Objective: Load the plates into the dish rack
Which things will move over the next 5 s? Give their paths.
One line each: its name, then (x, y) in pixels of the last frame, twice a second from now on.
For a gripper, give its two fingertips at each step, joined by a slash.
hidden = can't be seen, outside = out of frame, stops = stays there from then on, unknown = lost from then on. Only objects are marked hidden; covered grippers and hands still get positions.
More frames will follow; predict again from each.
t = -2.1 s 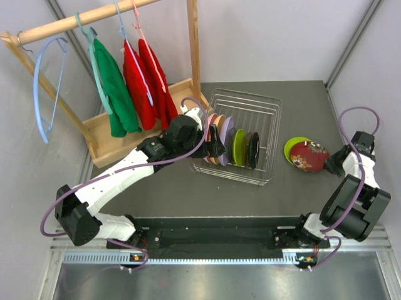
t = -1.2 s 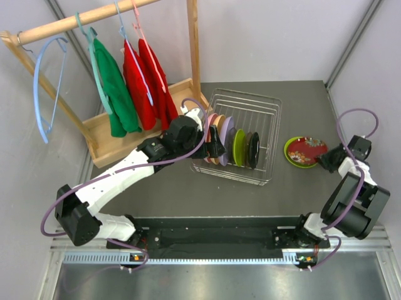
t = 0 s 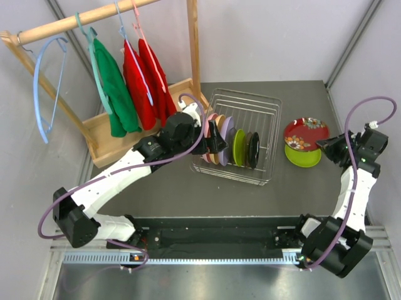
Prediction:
red floral plate: (306, 134) (285, 129) (262, 136) (255, 139) (257, 140) (258, 144) (257, 145) (256, 141) (257, 140) hidden hidden
robot's left gripper: (207, 146)/(227, 145) (219, 142)/(237, 140) (232, 135)/(247, 133) (238, 139)/(247, 137) (240, 139)/(240, 139) (247, 143)/(248, 143) (245, 141)/(245, 141) (244, 135)/(244, 135) (246, 136)/(246, 136) (247, 139)/(248, 139) (250, 141)/(251, 141)
robot's right gripper: (318, 143)/(318, 143) (297, 134)/(297, 134) (272, 140)/(272, 140) (268, 141)/(268, 141) (268, 141)/(268, 141) (280, 140)/(293, 149) (296, 143)/(310, 154) (297, 144)/(311, 156) (298, 144)/(311, 156) stops

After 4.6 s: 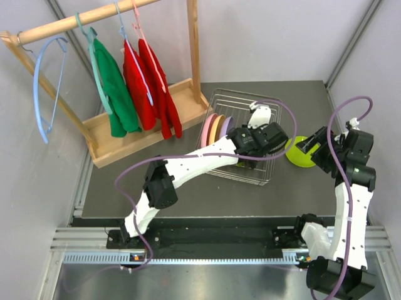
lime green plate: (303, 152) (303, 152) (303, 152) (303, 152) (303, 152) (303, 152) (303, 152) (302, 149) (302, 140) (302, 131) (294, 125)
robot's left gripper: (248, 140)/(249, 140) (251, 142)/(251, 142) (252, 142)/(256, 143) (253, 141)/(262, 143) (234, 133)/(259, 138) (208, 139)/(230, 141) (207, 136)/(228, 136) (205, 135)/(226, 135) (203, 136)/(224, 135) (201, 136)/(223, 135) (204, 136)/(225, 135)
robot's right gripper: (298, 144)/(312, 157) (297, 149)/(311, 162) (298, 149)/(311, 163) (304, 150)/(316, 164) (308, 157)/(317, 173) (306, 163)/(312, 176) (307, 162)/(311, 173) (309, 158)/(312, 164) (310, 163)/(310, 163) (317, 150)/(317, 150) (308, 136)/(308, 136)

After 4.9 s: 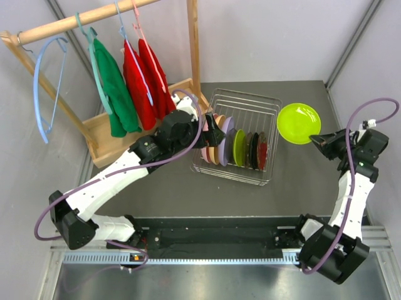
lime green plate: (299, 124) (255, 131) (244, 136) (238, 139) (212, 129) (193, 126) (187, 131) (191, 135) (202, 137) hidden hidden
robot's left gripper: (203, 136)/(224, 135) (213, 134)/(232, 134) (222, 136)/(235, 136) (225, 136)/(225, 136) (197, 133)/(197, 133) (174, 129)/(174, 129) (170, 132)/(170, 132) (180, 135)/(181, 135) (192, 132)/(193, 132) (199, 131)/(199, 131) (198, 126)/(198, 126)
robot's right gripper: (311, 137)/(311, 137) (272, 138)/(272, 138) (257, 142)/(257, 142) (255, 142)/(255, 143) (270, 145)/(275, 147) (265, 160)/(270, 162) (272, 157)/(277, 159) (275, 154)/(280, 157) (274, 154)/(280, 157) (274, 157)/(279, 159) (273, 159)/(278, 161)

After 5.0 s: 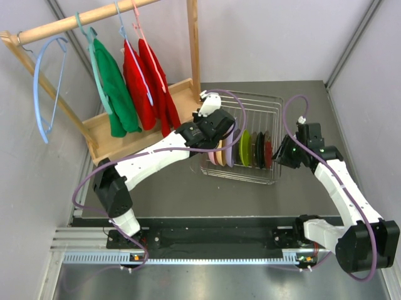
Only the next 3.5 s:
robot's left gripper: (197, 126)/(198, 126) (196, 125)/(197, 125) (199, 129)/(200, 129) (194, 130)/(205, 132) (184, 124)/(206, 126) (172, 132)/(197, 132) (173, 152)/(197, 152) (176, 164)/(198, 165)
robot's right gripper: (273, 159)/(278, 161) (273, 159)/(278, 161) (273, 159)/(278, 161) (273, 159)/(278, 161) (273, 159)/(279, 162) (276, 159)/(282, 161) (285, 162)/(293, 165) (283, 160)/(295, 164)

